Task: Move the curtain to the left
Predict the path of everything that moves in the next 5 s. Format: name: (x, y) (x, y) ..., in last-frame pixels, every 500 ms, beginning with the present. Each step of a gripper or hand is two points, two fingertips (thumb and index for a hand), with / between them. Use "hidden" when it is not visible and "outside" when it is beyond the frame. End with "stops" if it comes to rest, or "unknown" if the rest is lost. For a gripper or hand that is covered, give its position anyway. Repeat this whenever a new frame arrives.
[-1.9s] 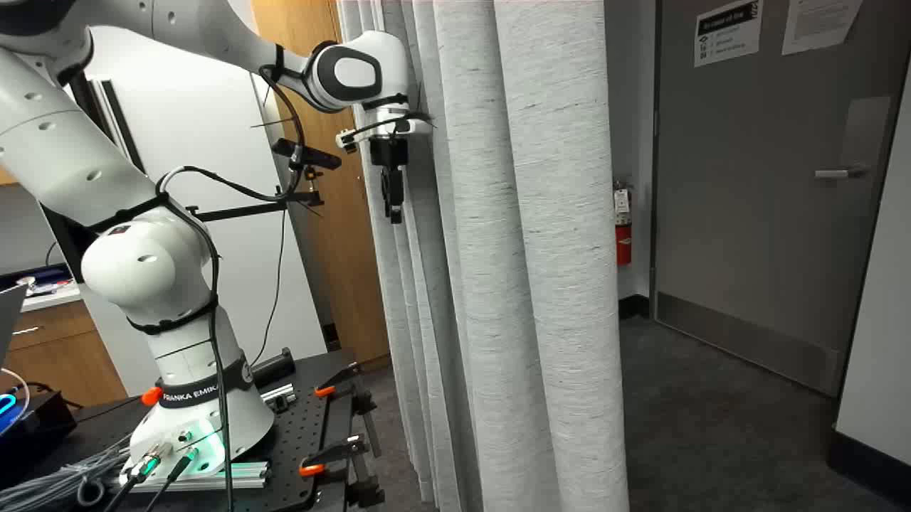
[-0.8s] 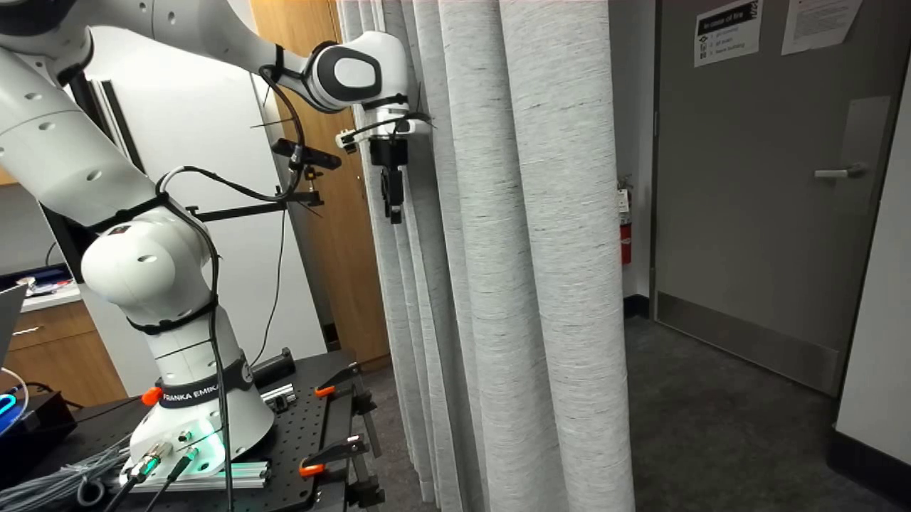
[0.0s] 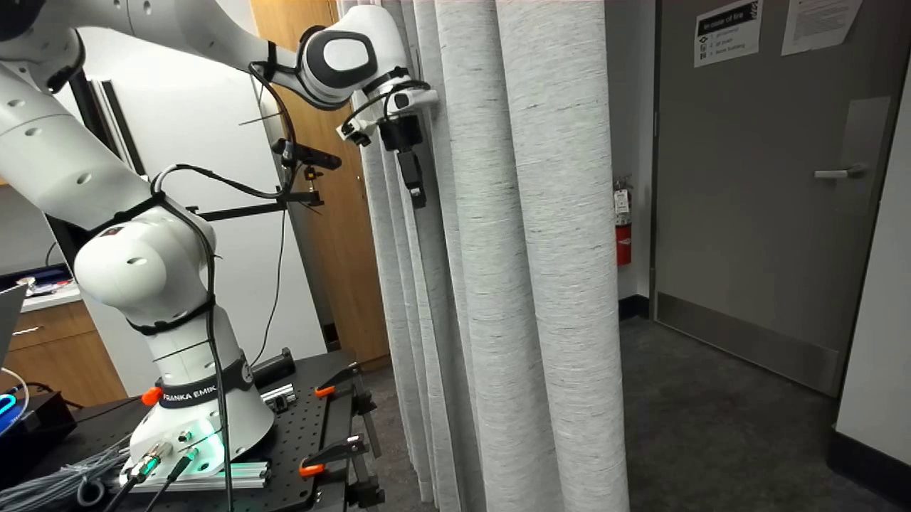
gripper: (421, 207)/(422, 202) (418, 190)/(428, 185) (418, 155)/(437, 152) (431, 119)/(450, 116) (431, 118)/(449, 115) (434, 119)/(451, 119) (441, 82)/(453, 95) (456, 9)/(462, 35) outside/(473, 7) outside/(486, 14) (512, 13)/(506, 24)

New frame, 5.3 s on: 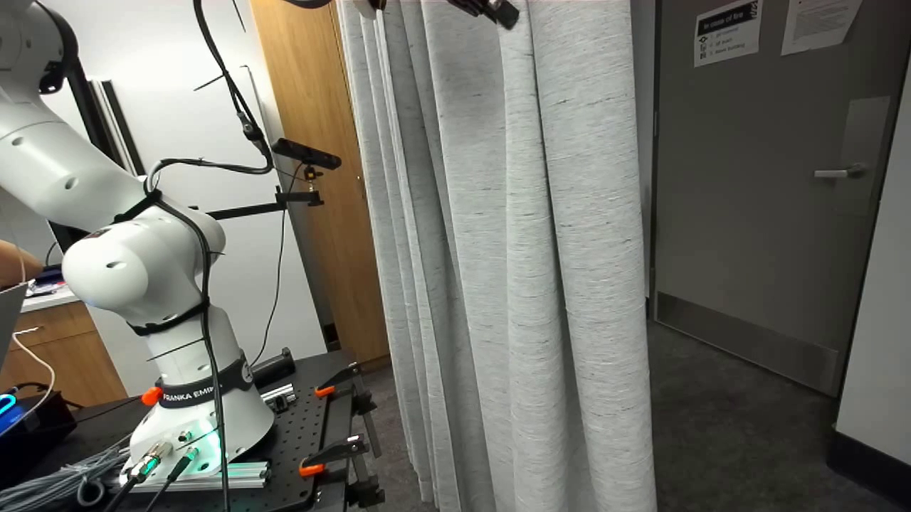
light grey curtain: (514, 247) (513, 247) (506, 247) (497, 247) (488, 247) (488, 247) (483, 247) (463, 251) (446, 253) (439, 250) (453, 244)
human hand: outside (17, 198)/(36, 210) (41, 205)/(59, 217) (78, 216)/(94, 226) (114, 228)/(130, 236) (112, 223)/(128, 231) (103, 218)/(118, 225) (81, 215)/(95, 219) (84, 221)/(99, 226) (107, 227)/(124, 234) (112, 224)/(130, 231)
gripper: (514, 20)/(512, 23) (514, 31)/(514, 31) (501, 53)/(500, 54) (486, 66)/(486, 67) (472, 72)/(471, 72) (460, 75)/(459, 75) (432, 80)/(432, 80) (398, 88)/(398, 88) (380, 93)/(380, 93) (391, 95)/(390, 94) (415, 96)/(414, 96)

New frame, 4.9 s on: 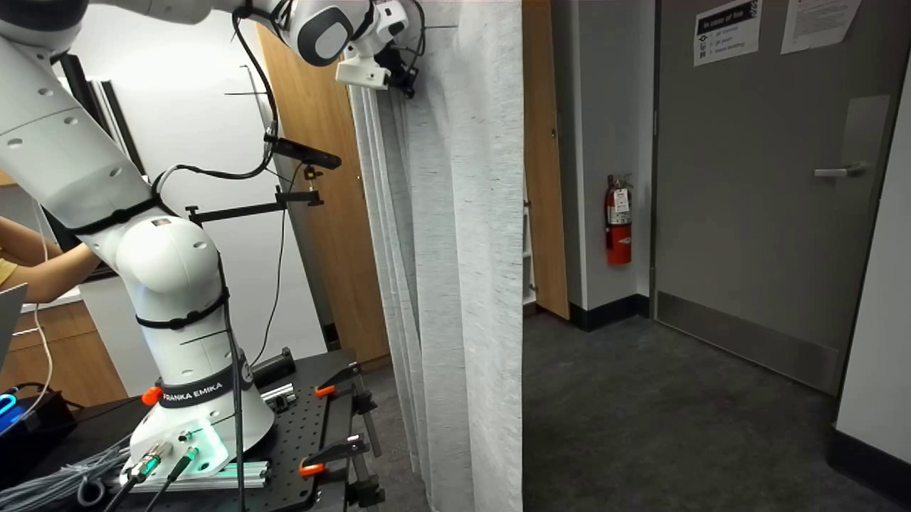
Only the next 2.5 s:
light grey curtain: (450, 245) (463, 242) (511, 247) (507, 249) (483, 249) (475, 249)
human hand: (112, 225)/(130, 232) (112, 223)/(129, 230) (108, 213)/(125, 220) (65, 209)/(84, 213) (23, 210)/(39, 198) (0, 201)/(7, 208)
gripper: (411, 96)/(411, 96) (419, 144)/(409, 141) (423, 184)/(400, 177) (455, 186)/(427, 185) (485, 162)/(457, 169) (503, 138)/(479, 148)

